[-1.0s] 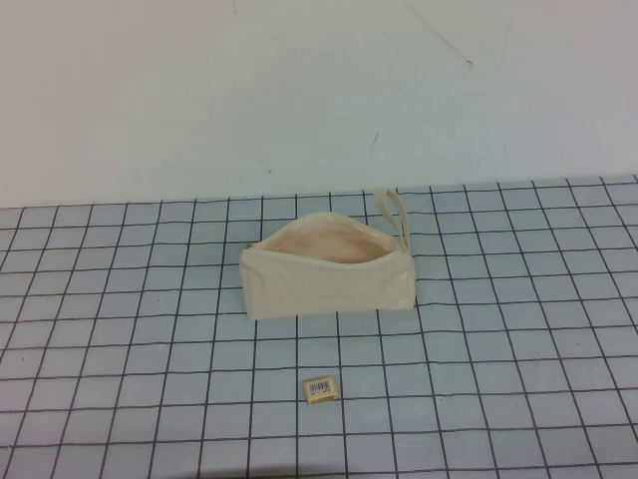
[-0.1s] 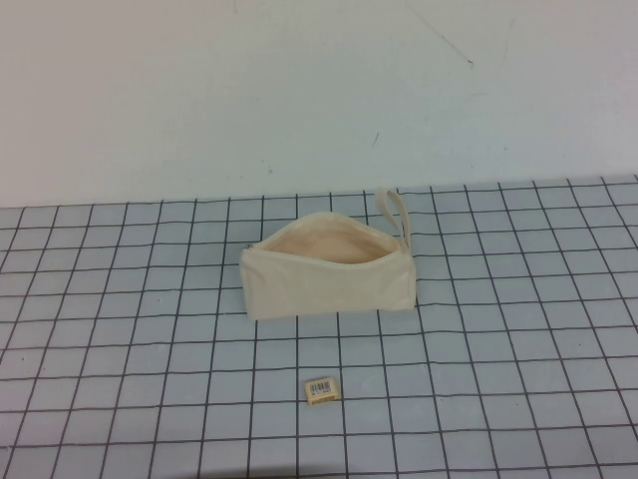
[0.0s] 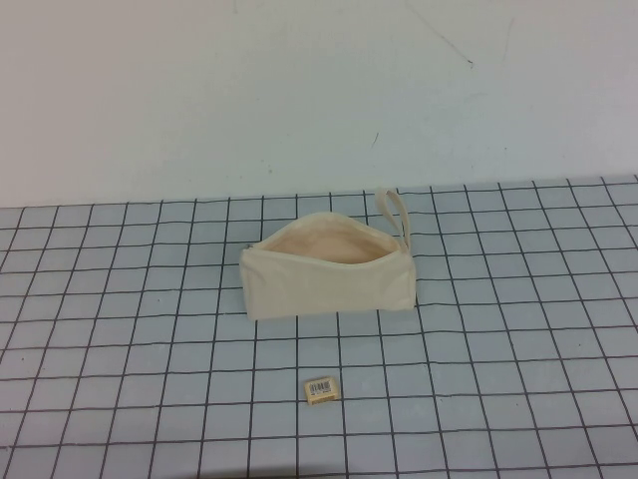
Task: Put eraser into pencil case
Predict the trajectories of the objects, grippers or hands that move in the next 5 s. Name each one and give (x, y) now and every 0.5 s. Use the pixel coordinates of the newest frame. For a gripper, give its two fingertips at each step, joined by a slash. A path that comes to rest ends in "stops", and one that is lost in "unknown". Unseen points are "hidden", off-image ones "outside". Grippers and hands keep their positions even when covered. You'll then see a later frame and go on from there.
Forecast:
robot's left gripper: outside outside outside outside outside outside outside (144, 343)/(144, 343) (286, 377)/(293, 386) (320, 365)/(342, 396) (317, 390)/(329, 409)

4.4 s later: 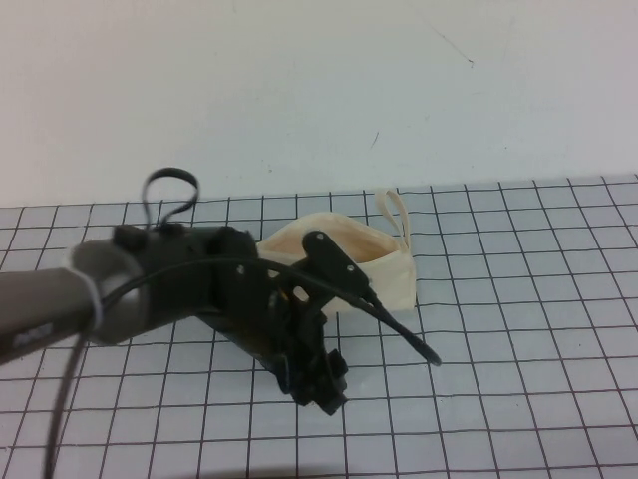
robot's left gripper: (316, 359)/(340, 390) (314, 384)/(331, 412) (336, 352)/(346, 365) (350, 207)/(361, 221) (289, 181)/(298, 189) (205, 4)/(205, 4) outside outside outside outside outside

